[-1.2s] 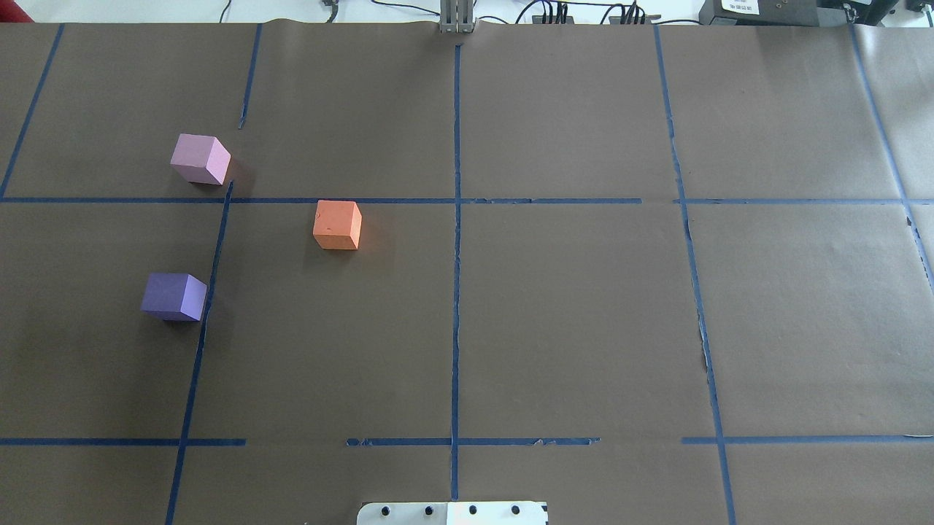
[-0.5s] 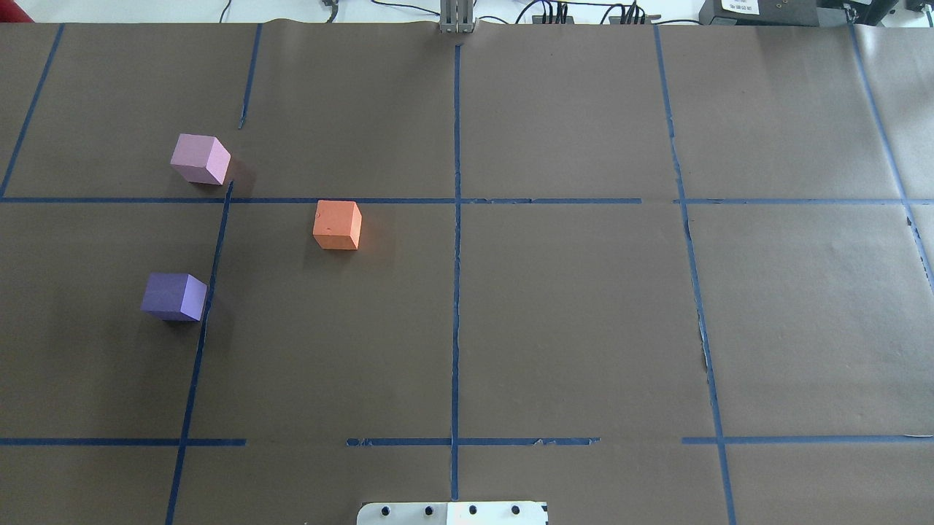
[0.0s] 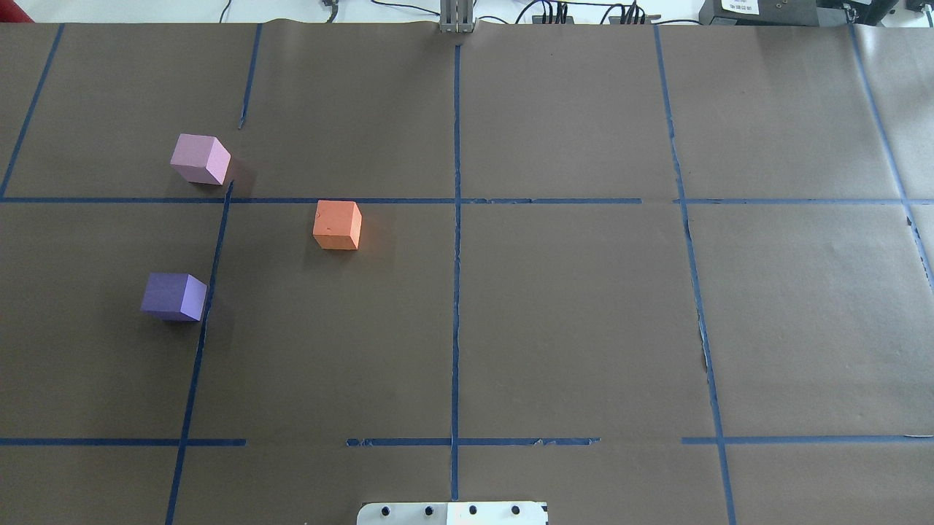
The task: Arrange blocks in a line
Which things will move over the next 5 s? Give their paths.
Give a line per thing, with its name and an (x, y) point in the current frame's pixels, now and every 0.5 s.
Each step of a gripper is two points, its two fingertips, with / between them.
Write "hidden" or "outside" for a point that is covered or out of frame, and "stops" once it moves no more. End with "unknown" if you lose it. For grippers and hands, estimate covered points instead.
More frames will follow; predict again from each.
orange block: (337, 225) (337, 225) (337, 225) (337, 225) (337, 225) (336, 225) (288, 216) (223, 219) (192, 227) stops
robot's left gripper: outside (25, 95)/(78, 108) (218, 152)/(273, 155) (292, 195)/(346, 193) (308, 213)/(360, 211) (313, 228)/(360, 227) (295, 217)/(327, 216) (195, 224)/(228, 224) (176, 231)/(210, 232) (159, 226)/(212, 227) (84, 155)/(142, 157)

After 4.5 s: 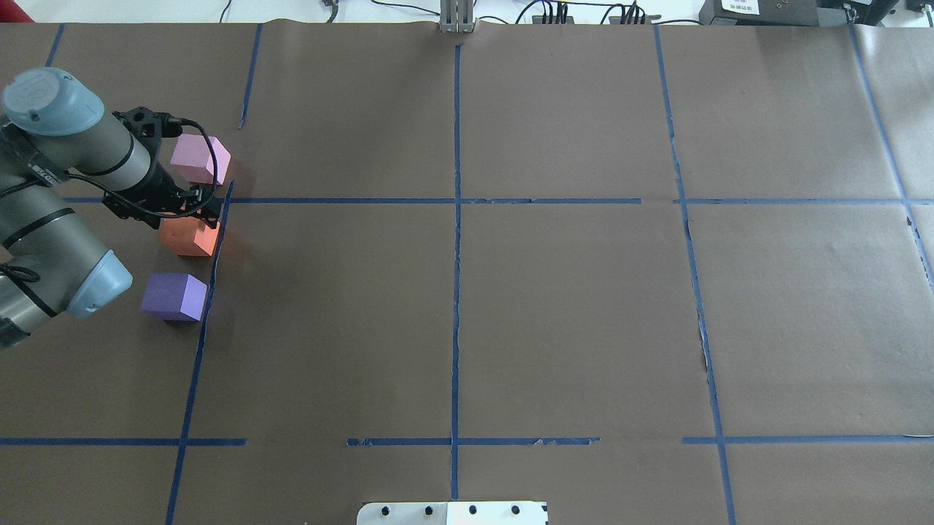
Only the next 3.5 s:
robot's left gripper: (158, 224)/(211, 224) (73, 150)/(131, 154) outside outside outside outside outside outside

